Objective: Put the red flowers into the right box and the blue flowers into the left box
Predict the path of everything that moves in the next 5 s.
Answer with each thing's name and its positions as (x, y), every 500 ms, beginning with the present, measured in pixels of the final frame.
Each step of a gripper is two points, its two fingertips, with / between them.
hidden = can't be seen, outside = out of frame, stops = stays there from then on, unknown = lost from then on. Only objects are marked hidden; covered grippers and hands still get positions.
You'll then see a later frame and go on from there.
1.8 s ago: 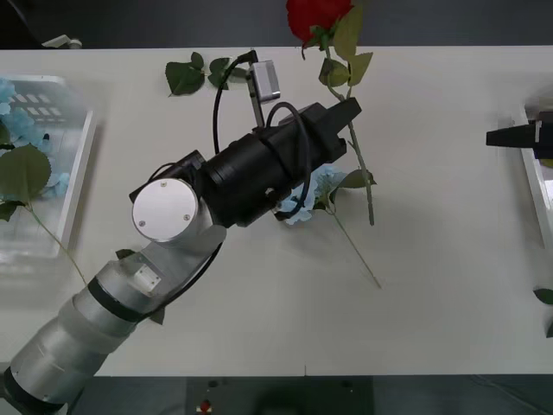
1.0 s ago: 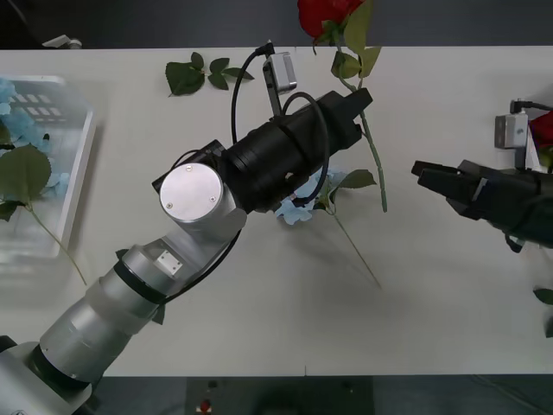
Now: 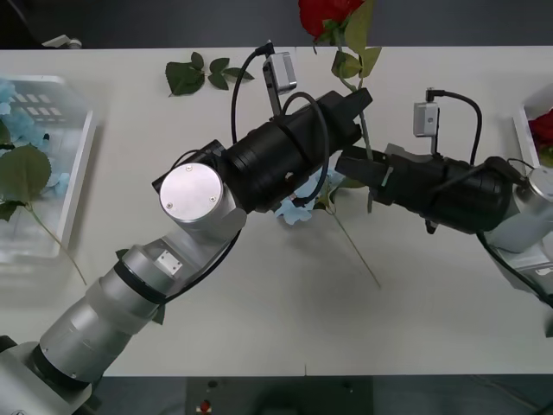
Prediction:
red rose: (347, 60) (346, 56) (369, 56) hidden hidden hidden hidden hidden hidden hidden hidden
robot's left gripper: (368, 92)/(367, 92) (367, 91)/(367, 91) (362, 89)/(348, 96) (277, 114)/(256, 122) (145, 185)/(126, 178) (163, 199)/(138, 172) (210, 190)/(190, 160) (210, 170)/(195, 134) stops
robot's right gripper: (338, 159)/(343, 149) (326, 151)/(328, 149) (327, 146)/(327, 145) (359, 147)/(359, 147) (532, 156)/(533, 156) outside outside outside outside (524, 176)/(548, 144) (441, 190)/(468, 161)

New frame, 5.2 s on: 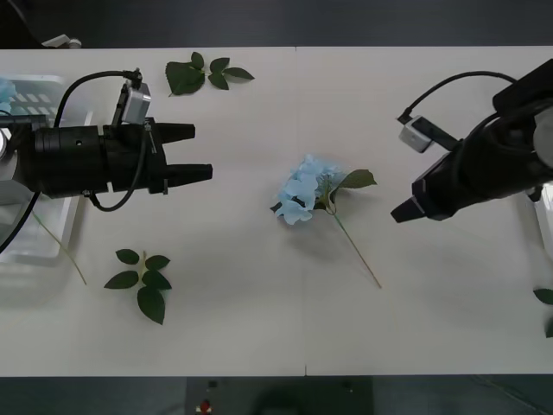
blue flower: (319, 195) (319, 195) (319, 195) (318, 193) (316, 189) (326, 68) (318, 54) (311, 39) (305, 27) stops
robot's left gripper: (210, 168)/(195, 132) (210, 167)/(196, 131) (211, 166)/(196, 131) (212, 156)/(196, 123) (220, 163)/(204, 130) (220, 163)/(204, 130) (239, 189)/(224, 162) (284, 181)/(261, 157) (303, 157)/(275, 131) (324, 149)/(297, 127) (314, 134)/(309, 131)
robot's right gripper: (402, 211)/(432, 184) (344, 223)/(374, 192) (335, 237)/(366, 208) (341, 236)/(357, 220) (344, 224)/(344, 224) (336, 130)/(336, 130) (315, 103)/(315, 103) (298, 98)/(298, 98) (297, 85)/(297, 85) stops

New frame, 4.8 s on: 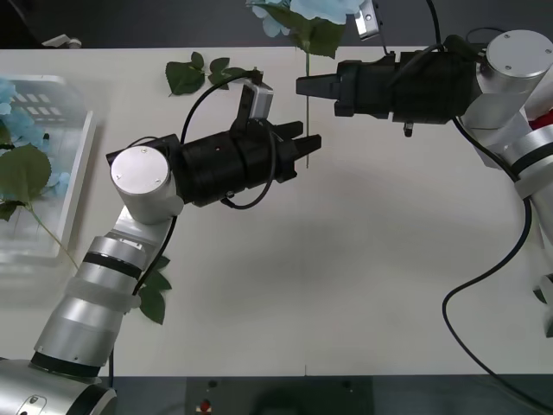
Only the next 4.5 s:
blue flower: (307, 26) (299, 23) (291, 21) (152, 24) (29, 50) hidden hidden (53, 136) (120, 178) (121, 178)
robot's left gripper: (320, 138)/(304, 126) (312, 132)/(311, 132) (295, 127)/(295, 127) (152, 120)/(152, 120) (8, 140)/(7, 140) outside outside outside outside (75, 145)/(77, 147)
robot's right gripper: (297, 82)/(297, 82) (298, 81)/(298, 81) (294, 87)/(305, 83) (335, 113)/(344, 97) (393, 149)/(396, 125) (398, 157)/(401, 132) (386, 168)/(390, 142) (386, 169)/(390, 144) (385, 174)/(391, 140) (385, 174)/(391, 140)

